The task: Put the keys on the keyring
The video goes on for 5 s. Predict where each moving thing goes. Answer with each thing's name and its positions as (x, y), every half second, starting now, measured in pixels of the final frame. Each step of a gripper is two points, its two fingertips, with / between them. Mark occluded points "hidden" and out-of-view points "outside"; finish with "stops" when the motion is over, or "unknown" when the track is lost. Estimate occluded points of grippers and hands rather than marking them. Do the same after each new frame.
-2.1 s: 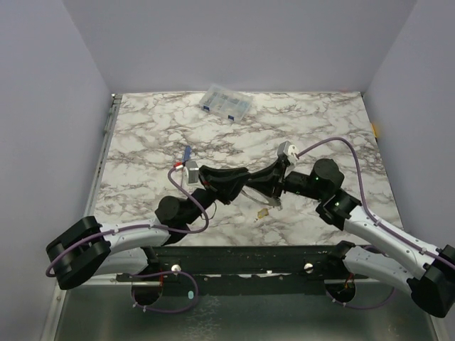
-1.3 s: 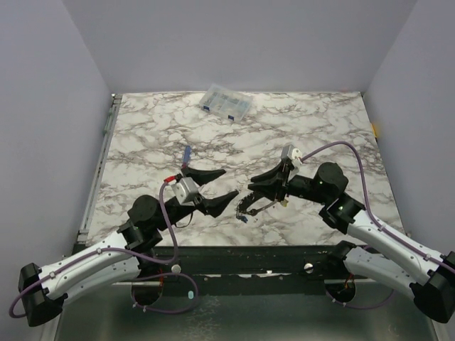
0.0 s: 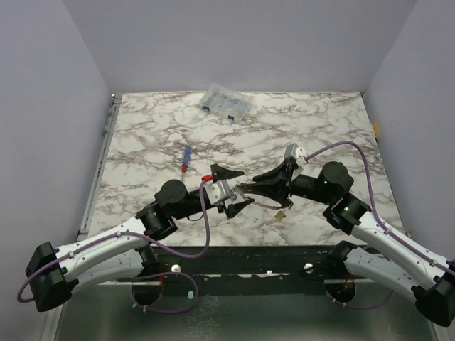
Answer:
metal keyring plate with tagged keys: (263, 198) (264, 198) (266, 197) (269, 197) (269, 195) (257, 192) (243, 195) (252, 198) (260, 200) stops
robot's left gripper: (245, 174)/(254, 199) (248, 174)/(255, 199) (249, 178)/(254, 195) (253, 182)/(254, 189) (252, 190)/(252, 190) (250, 190)/(250, 191) (245, 195)/(245, 195) (246, 199)/(246, 199) stops
robot's right gripper: (251, 183)/(253, 179) (252, 184)/(253, 180) (252, 186)/(253, 181) (252, 187)/(253, 182) (253, 189)/(254, 184) (253, 182)/(260, 162) (257, 190)/(263, 169) (248, 207)/(250, 181) (245, 210)/(247, 190) (244, 202)/(245, 193) (245, 200)/(246, 193)

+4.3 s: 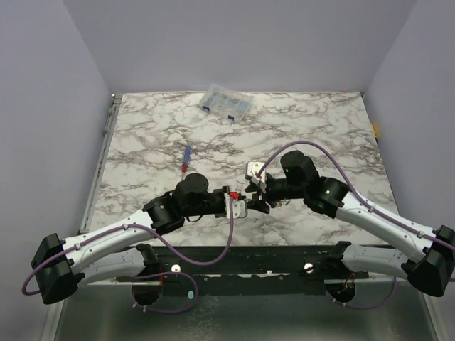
robot's left gripper: (247, 200)/(247, 200) (246, 199)/(246, 199) (246, 193)/(247, 200) (247, 182)/(251, 201) (261, 172)/(266, 181) (260, 177)/(265, 184) (259, 180)/(264, 187) (264, 180)/(267, 185) (266, 182)/(266, 182) (260, 182)/(260, 182) (254, 177)/(254, 177)
robot's right gripper: (244, 206)/(245, 191) (245, 201)/(245, 194) (248, 199)/(249, 192) (251, 199)/(252, 192) (251, 194)/(253, 187) (254, 188)/(257, 181) (257, 184)/(260, 178) (258, 185)/(261, 178) (258, 184)/(261, 178) (253, 186)/(264, 167) (251, 189)/(261, 173)

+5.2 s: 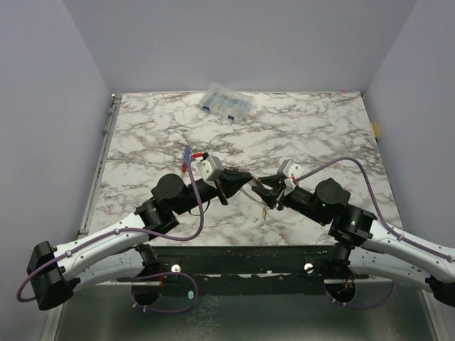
robot's right gripper: (252, 187)/(257, 179) (252, 181)/(253, 181) (250, 182)/(252, 178) (252, 192)/(266, 170) (244, 184)/(256, 167) (244, 181)/(252, 170) (245, 181)/(254, 168) (246, 176)/(248, 173) (245, 179)/(251, 171) (243, 182)/(250, 172) (244, 181)/(246, 177)

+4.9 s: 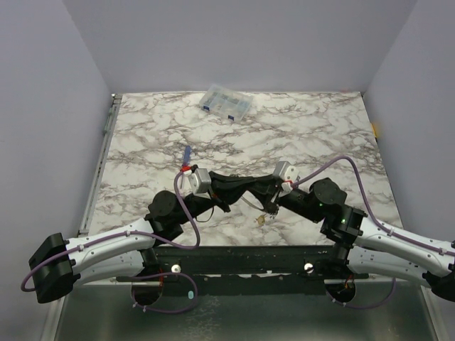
metal keyring plate with tagged keys: (257, 196) (259, 198) (261, 199) (262, 201) (263, 203) (262, 203) (262, 202) (259, 206) (252, 212) (246, 209) (250, 211)
robot's left gripper: (255, 180)/(255, 180) (247, 175)/(253, 187) (237, 171)/(246, 187) (249, 190)/(252, 205) (261, 197)/(262, 205) (262, 199)/(263, 203) (260, 195)/(262, 200) (259, 196)/(259, 196) (249, 191)/(249, 191) (248, 188)/(248, 188) (250, 184)/(250, 184)
robot's right gripper: (244, 181)/(246, 177) (247, 185)/(249, 182) (250, 194)/(251, 190) (252, 199)/(253, 195) (253, 201)/(254, 198) (253, 201)/(253, 198) (252, 199)/(252, 196) (250, 199)/(251, 195) (246, 196)/(250, 182) (243, 197)/(250, 179) (246, 190)/(256, 175)

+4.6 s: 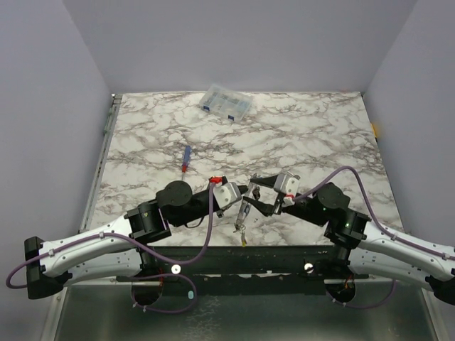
metal keyring plate with tagged keys: (245, 208) (250, 212) (255, 215) (257, 215) (257, 215) (257, 215) (257, 215) (257, 216) (256, 216) (256, 219) (257, 225)
robot's left gripper: (248, 188)/(248, 188) (251, 183)/(251, 183) (243, 187)/(256, 200) (242, 212)/(256, 222) (251, 220)/(261, 223) (258, 224)/(264, 227) (257, 217)/(270, 223) (264, 207)/(275, 213) (263, 203)/(272, 209) (270, 206)/(270, 206) (266, 209)/(266, 209)
robot's right gripper: (243, 196)/(250, 179) (247, 189)/(257, 175) (267, 178)/(288, 177) (278, 186)/(302, 192) (279, 187)/(302, 193) (281, 189)/(303, 195) (283, 188)/(306, 194) (301, 180)/(325, 191) (304, 181)/(327, 192) (304, 181)/(328, 192) (301, 176)/(324, 187)

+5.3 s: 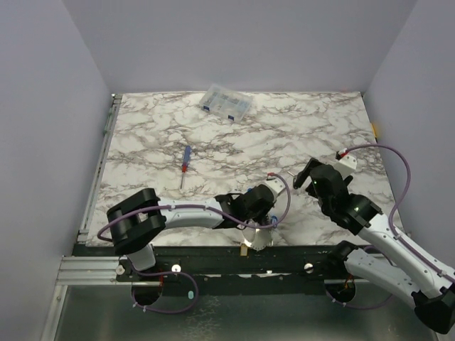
metal keyring plate with tagged keys: (257, 230) (253, 225) (247, 207) (253, 194) (258, 196) (261, 196) (264, 195) (266, 192) (266, 192) (266, 193) (262, 194)
robot's left gripper: (266, 209)/(266, 209) (264, 204)/(264, 204) (253, 193)/(253, 193) (252, 184)/(252, 184) (255, 180)/(255, 180) (263, 181)/(263, 181) stops
robot's right gripper: (301, 173)/(324, 184) (293, 172)/(315, 177) (275, 184)/(289, 172) (259, 198)/(265, 183) (262, 198)/(267, 181) (260, 187)/(267, 173) (261, 191)/(269, 177) (260, 182)/(264, 175) (257, 188)/(265, 171) (257, 186)/(261, 175) (258, 185)/(259, 182)

